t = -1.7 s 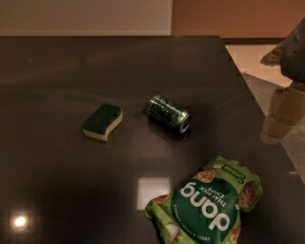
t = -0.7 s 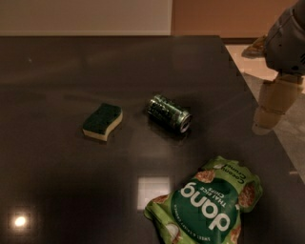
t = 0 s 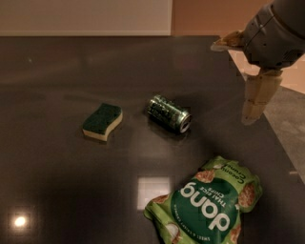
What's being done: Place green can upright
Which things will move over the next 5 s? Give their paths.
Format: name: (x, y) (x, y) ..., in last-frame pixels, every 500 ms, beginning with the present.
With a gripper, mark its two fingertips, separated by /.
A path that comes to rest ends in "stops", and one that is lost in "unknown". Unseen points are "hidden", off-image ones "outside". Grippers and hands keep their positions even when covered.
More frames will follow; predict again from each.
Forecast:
robot gripper: (212, 48)/(247, 122) (186, 53)/(238, 121) (164, 64)/(228, 118) (148, 78)/(221, 113) (142, 91)/(218, 107) (141, 98)/(214, 103) (140, 98)/(213, 101) (137, 100)/(208, 99) (137, 110)/(202, 94) (142, 121)/(200, 95) (148, 127)/(201, 95)

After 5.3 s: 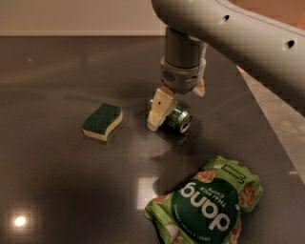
green can: (170, 114) (170, 114) (170, 114) (169, 113) (166, 111) (158, 106) (155, 102) (158, 97) (159, 95) (162, 92) (167, 85)
robot gripper: (152, 129)/(203, 95) (153, 130)/(200, 97) (159, 132)/(196, 103) (167, 129)/(189, 112) (163, 126)/(187, 112) (151, 121)/(179, 111) (142, 115)/(174, 111) (141, 107)/(175, 109) (140, 105)/(175, 109) (143, 98)/(176, 106) (149, 86)/(177, 103)

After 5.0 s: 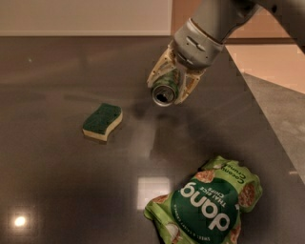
green can: (167, 85) (173, 81) (179, 78) (180, 76) (178, 77) (170, 75) (163, 77) (162, 83) (162, 87) (165, 88) (167, 90)
robot gripper: (149, 86)/(177, 103) (156, 76)/(179, 101) (163, 67)/(180, 98) (165, 63)/(178, 96) (163, 62)/(175, 96) (157, 56)/(163, 92) (155, 54)/(152, 91) (159, 60)/(148, 94) (163, 65)/(147, 95) (168, 67)/(150, 93) (172, 69)/(152, 93)

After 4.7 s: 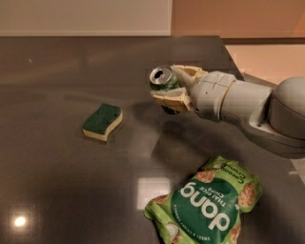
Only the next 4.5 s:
green can: (166, 89) (168, 90) (168, 90) (168, 90) (169, 91) (169, 93) (168, 95) (168, 95) (171, 98) (173, 102)
robot gripper: (170, 68)/(152, 93) (172, 70)/(153, 93) (174, 70)/(153, 91) (175, 70)/(154, 88) (176, 73)/(155, 88) (177, 76)/(156, 90) (177, 77)/(156, 91) (177, 78)/(156, 91) (185, 74)/(151, 99) (193, 70)/(146, 107)

